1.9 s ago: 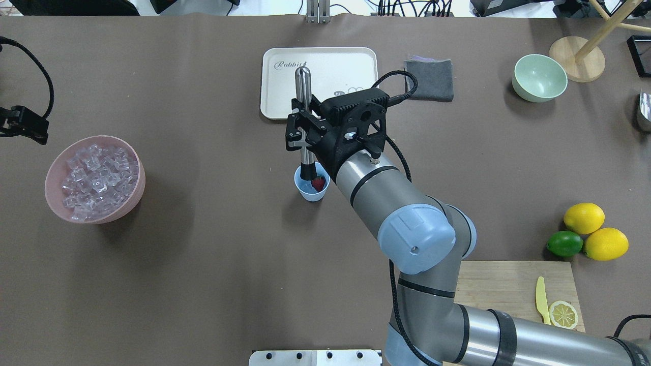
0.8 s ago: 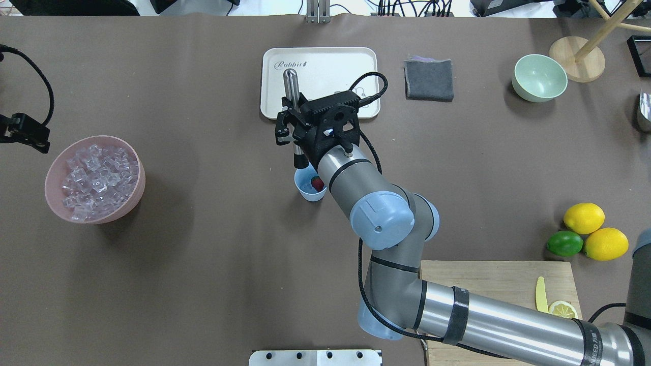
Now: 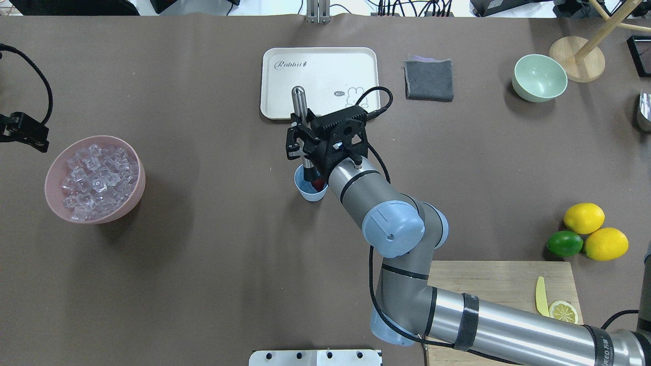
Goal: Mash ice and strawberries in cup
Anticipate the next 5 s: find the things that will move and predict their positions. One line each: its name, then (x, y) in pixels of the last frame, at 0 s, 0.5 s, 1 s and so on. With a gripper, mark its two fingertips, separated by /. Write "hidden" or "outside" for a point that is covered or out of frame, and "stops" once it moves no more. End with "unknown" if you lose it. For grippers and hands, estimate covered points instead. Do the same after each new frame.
steel muddler with black tip: (304, 134) (306, 142) (305, 144) (305, 136) (305, 129) (310, 136) (314, 148) (300, 136) (315, 123) (355, 115) (425, 133)
robot's left gripper: outside/(42, 147) outside/(42, 146) outside/(42, 144) outside/(42, 144) outside/(42, 144) outside/(42, 144) outside/(41, 144) outside/(40, 144) outside/(38, 143) outside/(26, 137) outside/(15, 129)
robot's right gripper: (292, 116)/(305, 112) (294, 123)/(306, 119) (293, 125)/(305, 121) (281, 108)/(294, 104) (289, 99)/(302, 95) (297, 117)/(309, 113) (301, 128)/(313, 124) (286, 118)/(298, 113) (276, 90)/(290, 86) (321, 90)/(334, 85) (414, 106)/(425, 104)

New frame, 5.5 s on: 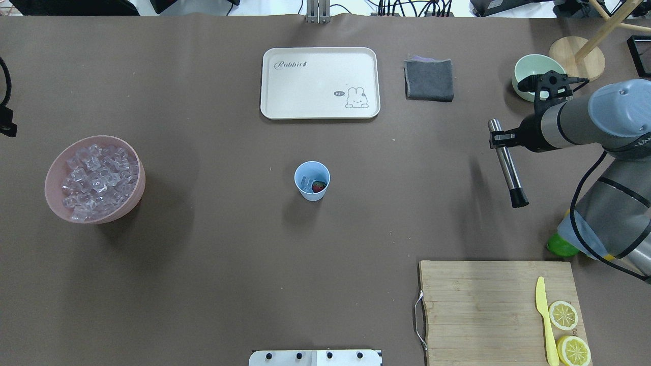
steel muddler with black tip: (507, 163) (521, 175) (529, 180) stops
robot's left gripper: outside/(11, 130) outside/(8, 131) outside/(10, 130) outside/(14, 132) outside outside outside outside outside stops
robot's right gripper: (487, 142)/(498, 142) (507, 160)/(517, 161) (515, 163)/(526, 163) (513, 157)/(541, 158) (543, 132)/(579, 135) (622, 115)/outside outside outside outside outside outside

